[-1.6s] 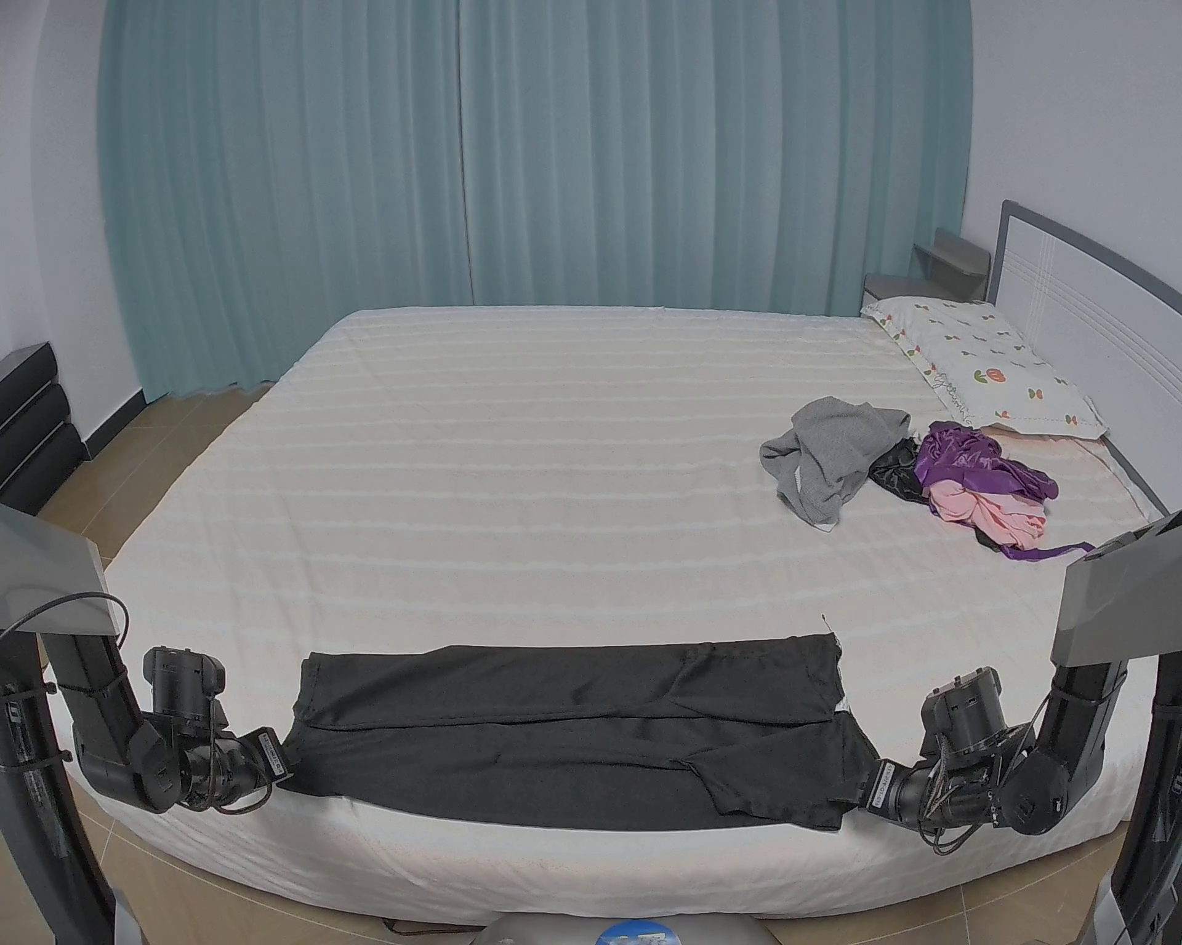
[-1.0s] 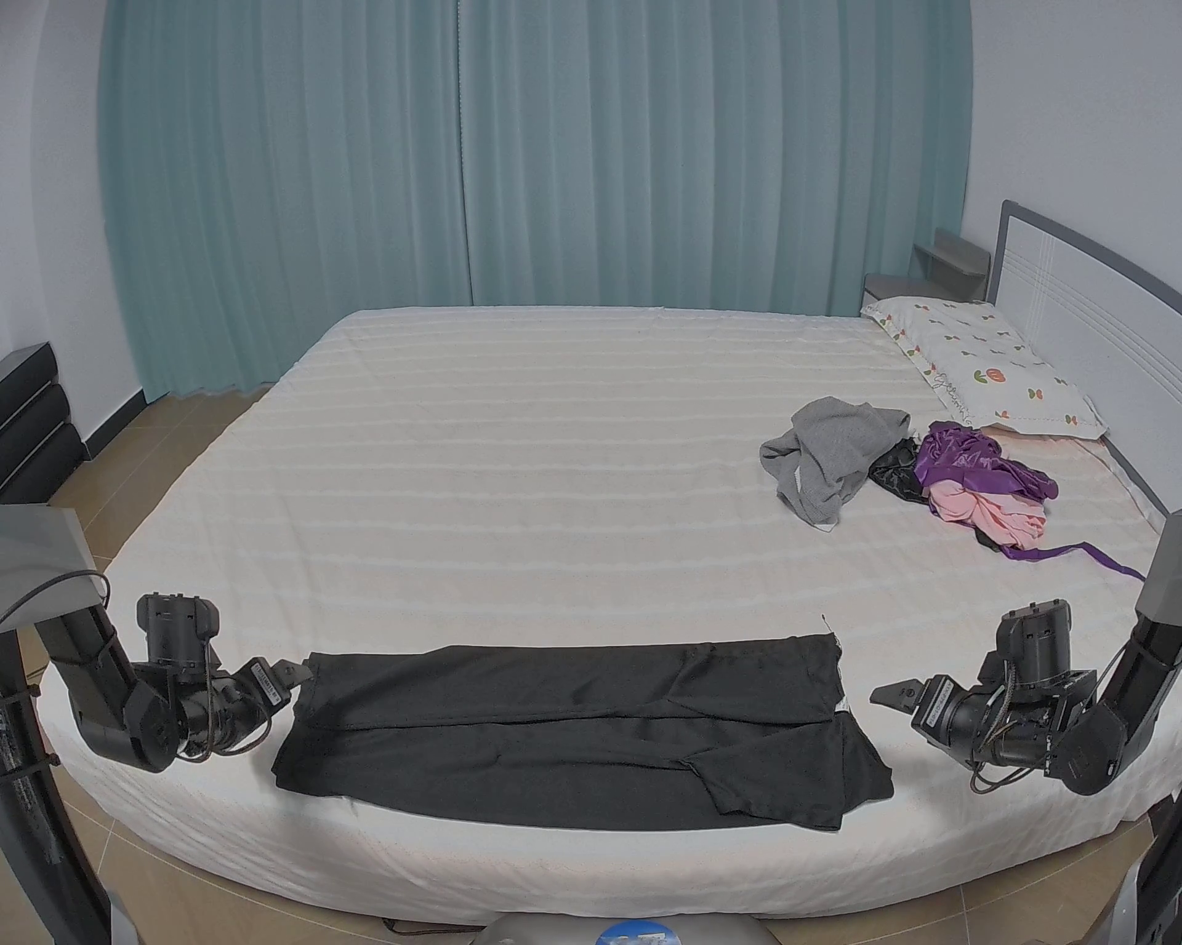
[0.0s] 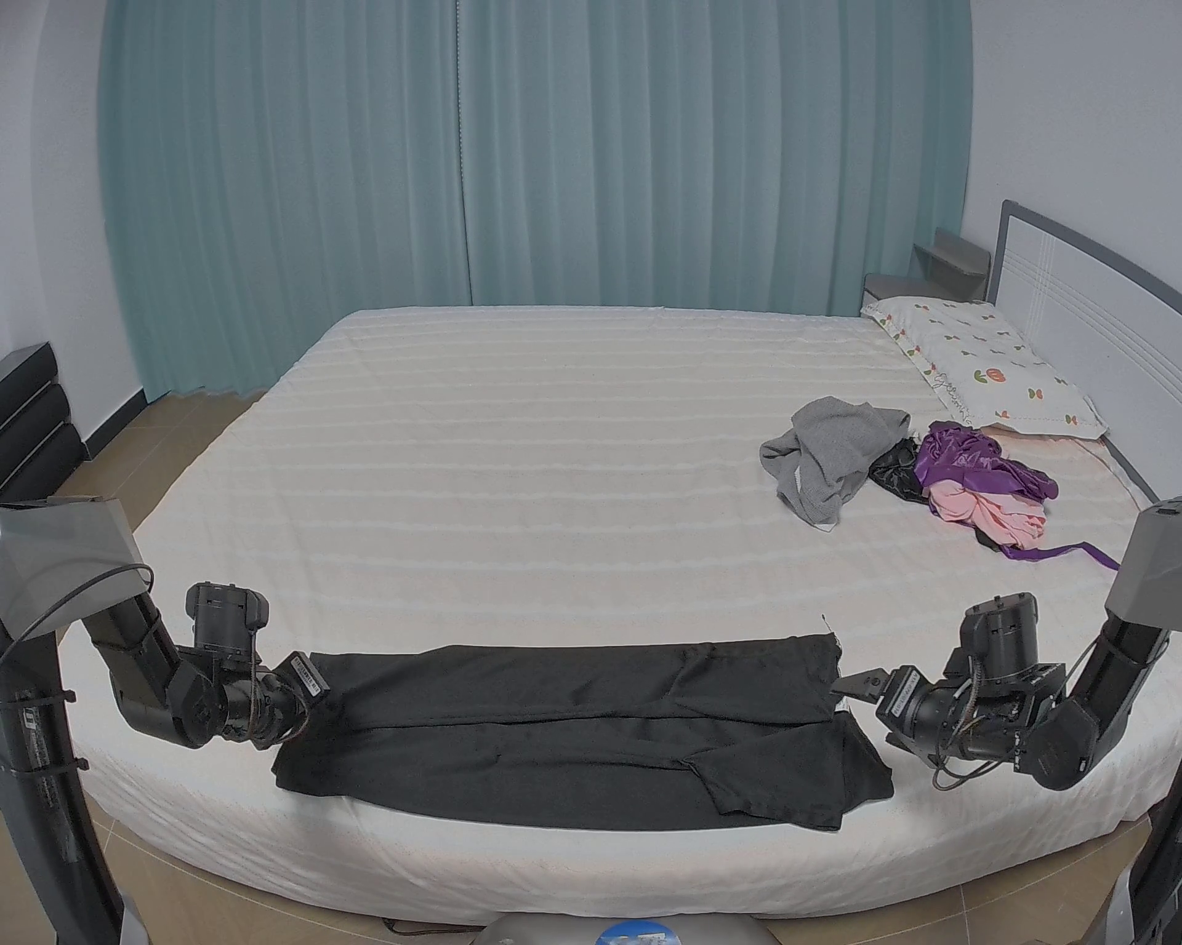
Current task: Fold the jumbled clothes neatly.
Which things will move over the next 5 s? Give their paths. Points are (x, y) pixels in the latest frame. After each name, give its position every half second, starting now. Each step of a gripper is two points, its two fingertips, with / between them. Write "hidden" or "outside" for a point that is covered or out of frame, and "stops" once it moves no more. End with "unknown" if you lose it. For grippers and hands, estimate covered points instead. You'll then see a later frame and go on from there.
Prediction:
black shirt: (585, 735) (585, 734) (585, 733) (585, 733) (581, 714) (577, 703) (573, 690) (575, 689) (578, 695) (582, 717) (584, 730)
robot's left gripper: (316, 702)/(319, 699) (307, 679)/(311, 676) (307, 679)/(310, 676) (308, 674)/(311, 671) (302, 603)/(305, 600) (295, 570)/(298, 566) (290, 545)/(293, 541) (286, 554)/(288, 550) (295, 570)/(297, 567) (287, 603)/(290, 600) (292, 654)/(295, 651)
robot's right gripper: (837, 689)/(890, 738) (789, 680)/(849, 725) (796, 703)/(816, 717) (812, 700)/(815, 702) (825, 612)/(828, 615) (828, 588)/(831, 591) (819, 555)/(822, 558) (815, 548)/(818, 551) (826, 547)/(829, 549) (830, 614)/(833, 616) (824, 675)/(827, 677)

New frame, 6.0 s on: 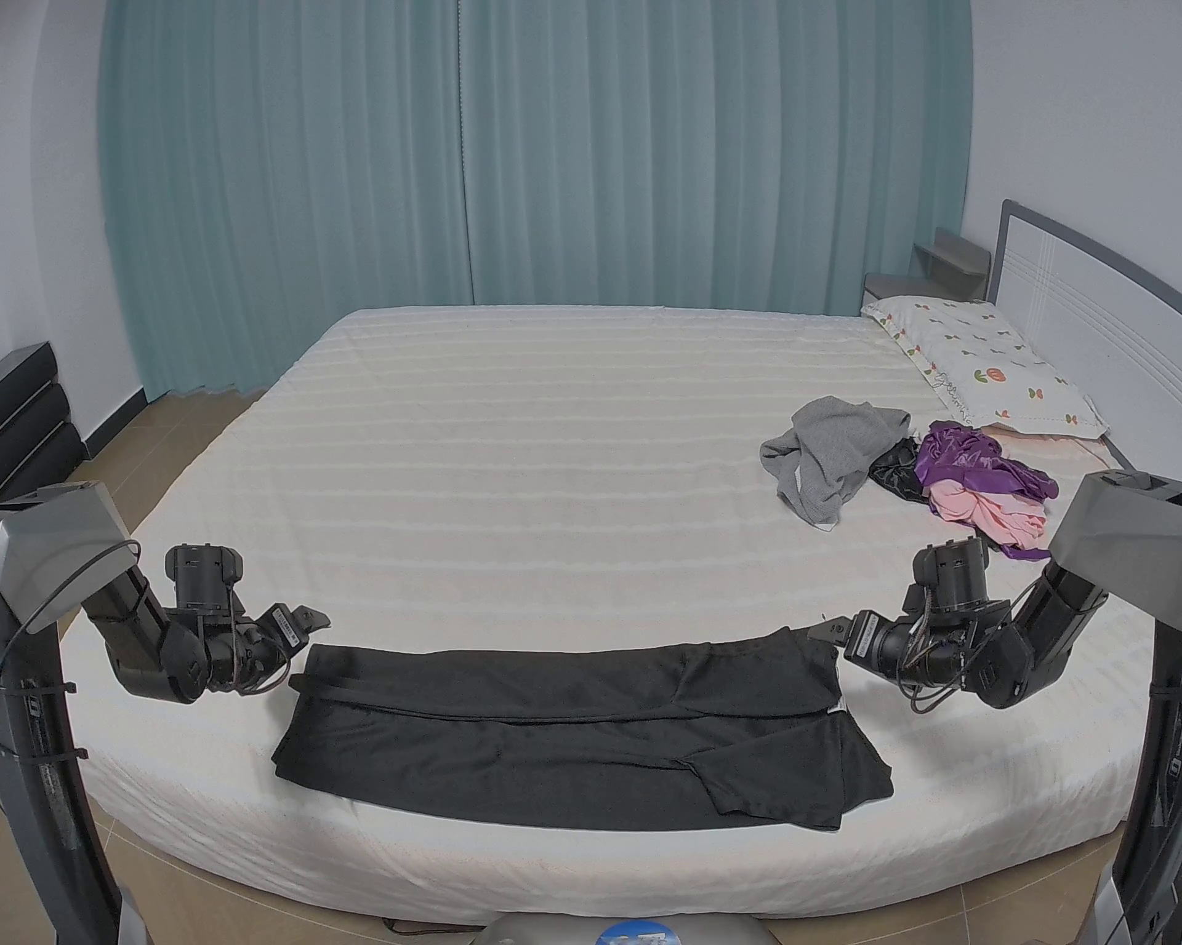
black shirt: (585, 733) (585, 733) (585, 733) (585, 732) (585, 730) (585, 729) (585, 731) (585, 730) (585, 725) (585, 701) (585, 699)
robot's left gripper: (275, 667)/(327, 624) (302, 645)/(355, 607) (326, 641)/(329, 639) (311, 642)/(314, 640) (310, 643)/(314, 640) (308, 644)/(316, 638) (283, 661)/(330, 617) (268, 705)/(310, 653) (267, 717)/(309, 666) (266, 741)/(314, 697) (274, 721)/(320, 686)
robot's right gripper: (815, 634)/(873, 665) (816, 617)/(867, 656) (810, 622)/(860, 661) (800, 624)/(850, 661) (825, 636)/(828, 639) (832, 630)/(836, 633) (819, 610)/(867, 655) (844, 633)/(884, 691) (848, 654)/(885, 713) stops

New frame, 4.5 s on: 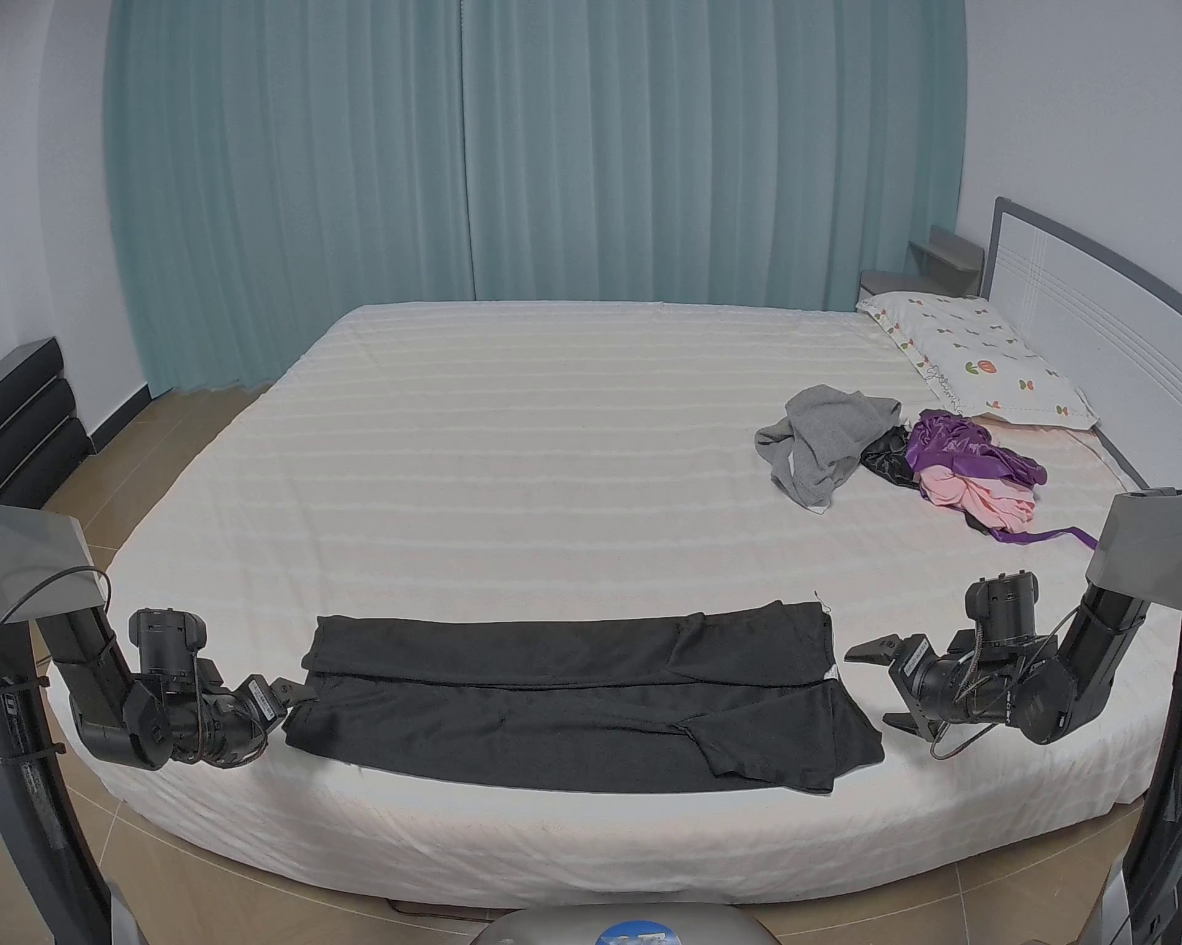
black shirt: (585, 701) (585, 699) (585, 699) (585, 699) (585, 699) (585, 699) (585, 699) (585, 699) (575, 698) (574, 686) (576, 674)
robot's left gripper: (266, 741)/(314, 697) (274, 721)/(320, 686) (293, 729)/(296, 727) (276, 731)/(299, 714) (277, 685)/(326, 643) (311, 666)/(364, 637) (330, 678)/(352, 669) (330, 663)/(335, 661) (301, 636)/(306, 634) (296, 638)/(301, 635) (316, 626)/(321, 623)

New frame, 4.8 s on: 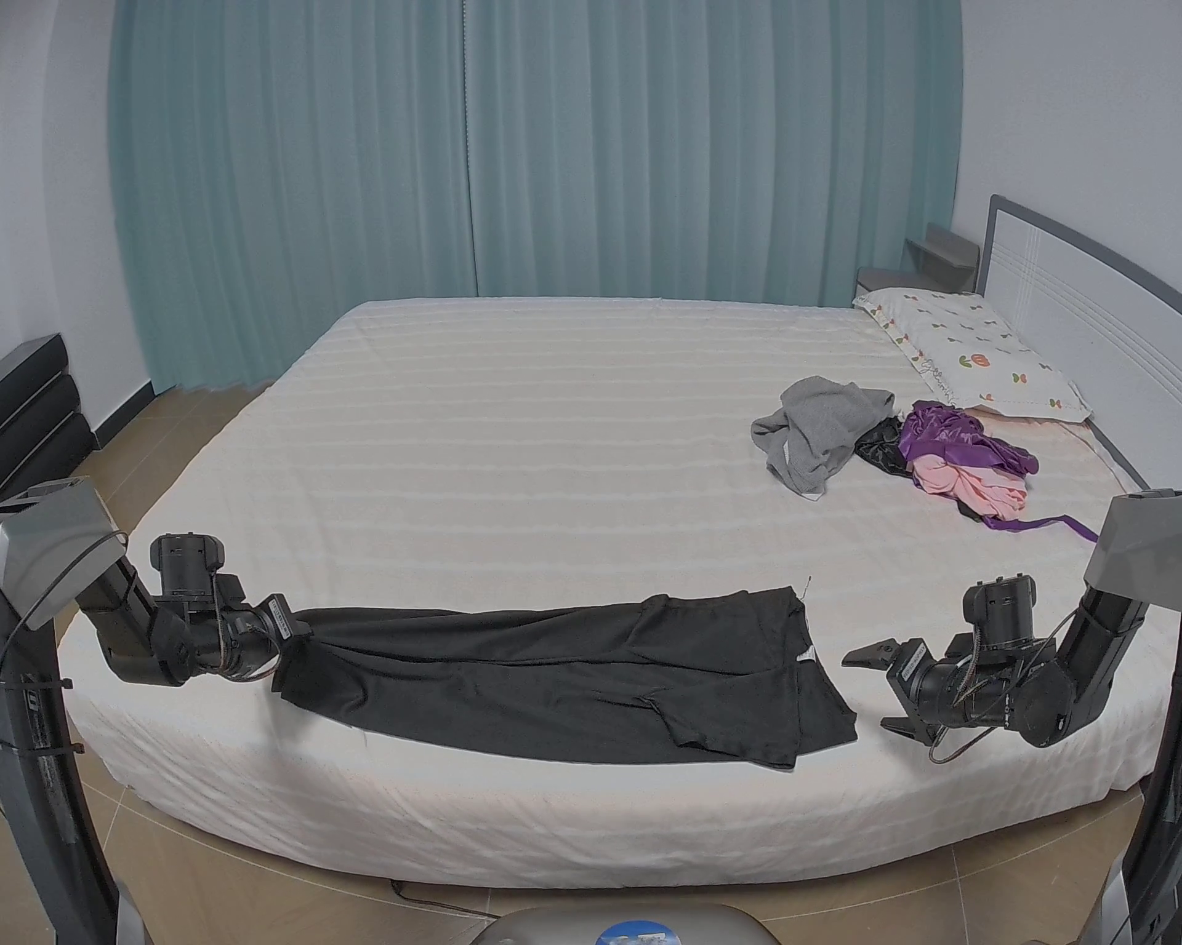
black shirt: (574, 677) (573, 670) (545, 672) (498, 673) (460, 676) (438, 681) (425, 685) (425, 685) (449, 686) (523, 688) (598, 690)
robot's left gripper: (305, 635)/(309, 632) (333, 626)/(338, 623) (368, 611)/(373, 607) (415, 611)/(421, 608) (457, 600)/(464, 597) (474, 630)/(496, 622) (453, 638)/(526, 602) (413, 617)/(476, 566) (360, 634)/(405, 570) (339, 656)/(378, 591) (338, 669)/(377, 605)
robot's right gripper: (847, 662)/(884, 721) (847, 662)/(884, 721) (846, 662)/(884, 722) (845, 665)/(883, 723) (844, 666)/(882, 724) (844, 666)/(882, 724) (844, 666)/(882, 724) (844, 666)/(882, 724) (816, 666)/(859, 722) (733, 652)/(792, 701) (658, 629)/(727, 672)

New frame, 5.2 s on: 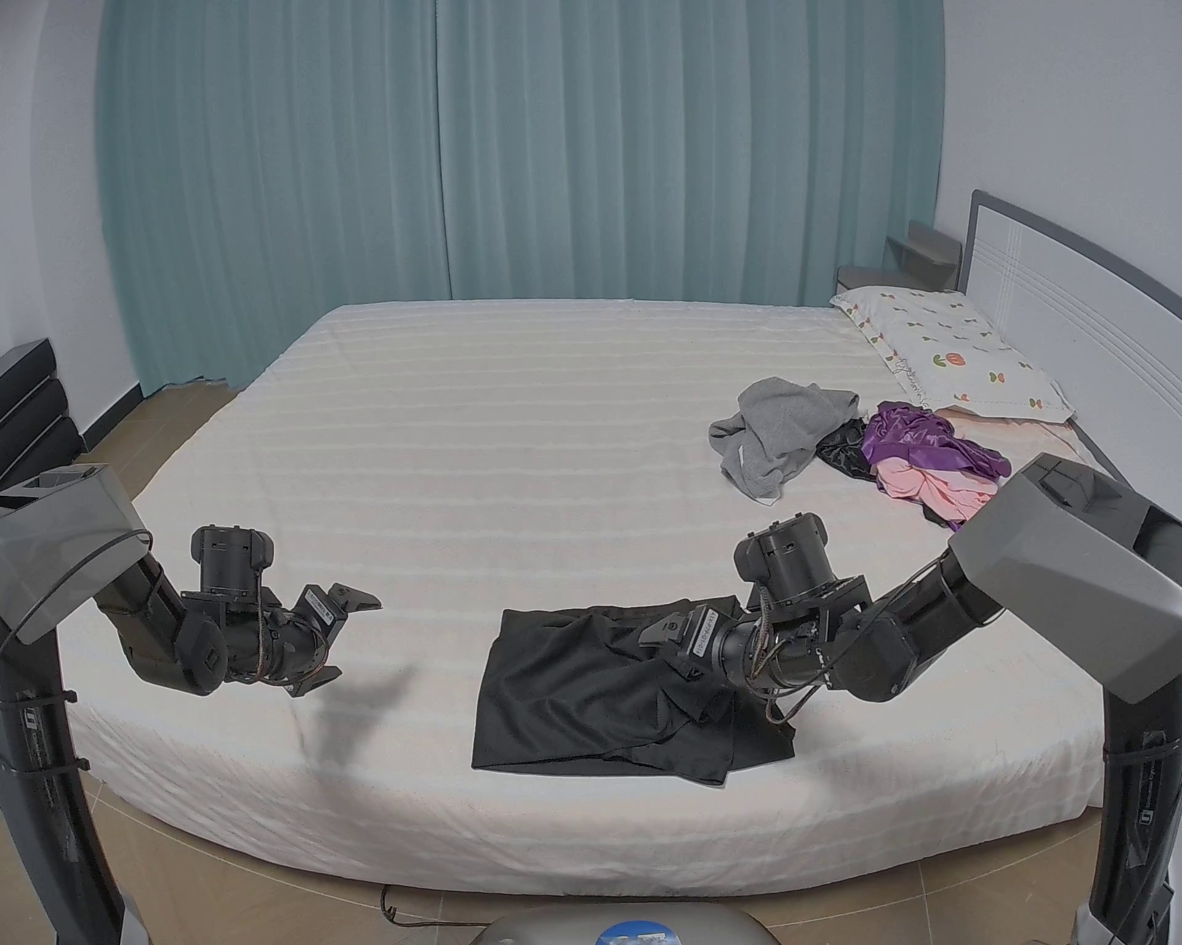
robot's right gripper: (651, 638)/(722, 678) (646, 638)/(716, 673) (715, 580)/(772, 624) (718, 586)/(777, 623) (705, 595)/(745, 616) (744, 595)/(747, 597) (729, 586)/(775, 612) (729, 645)/(792, 677) (701, 674)/(764, 714) (733, 692)/(738, 695) (779, 703)/(782, 705)

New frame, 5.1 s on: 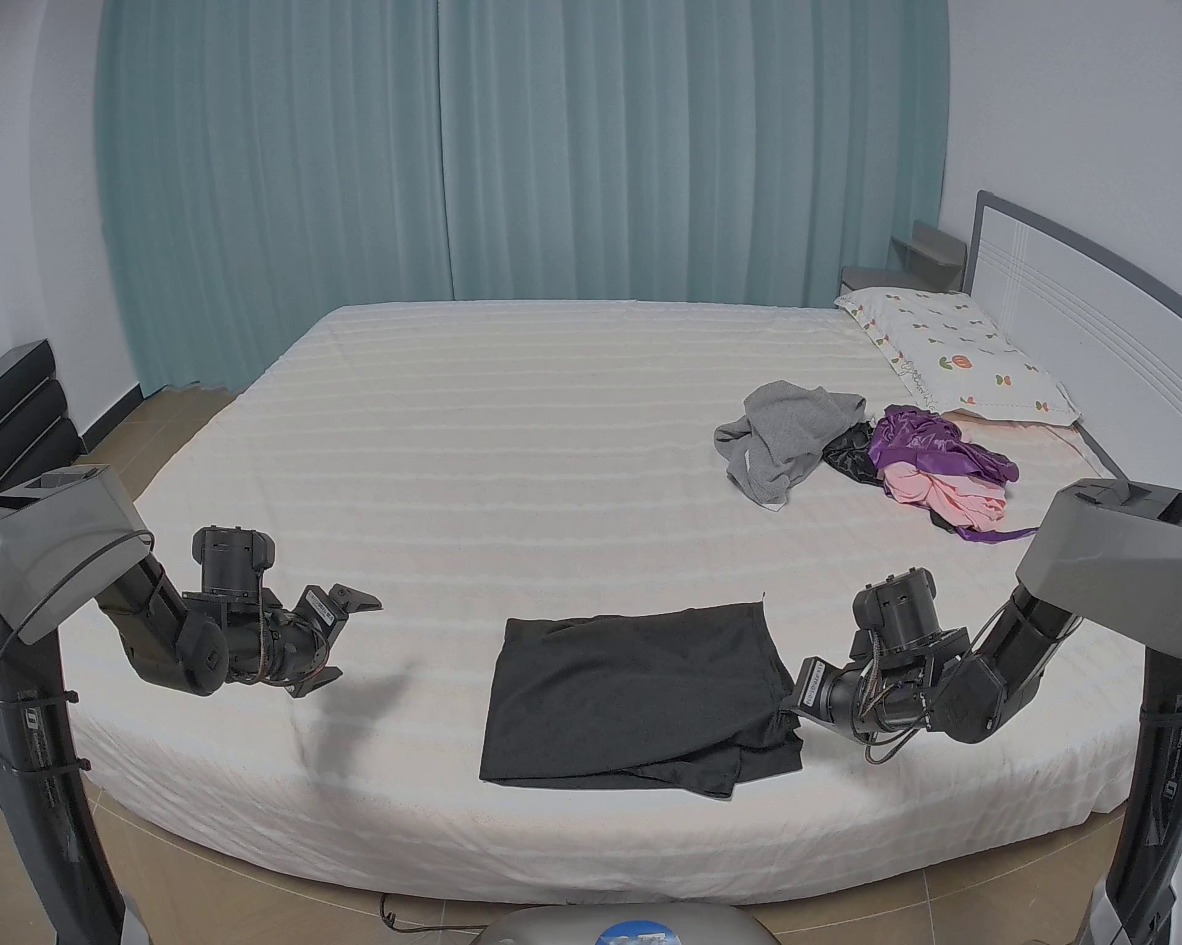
robot's right gripper: (784, 706)/(788, 708) (794, 722)/(802, 724) (756, 661)/(822, 684) (723, 590)/(781, 626) (750, 604)/(753, 606) (768, 597)/(771, 599) (743, 595)/(800, 634) (755, 695)/(817, 722) (783, 720)/(788, 722) (800, 726)/(804, 728) (807, 735)/(813, 736)

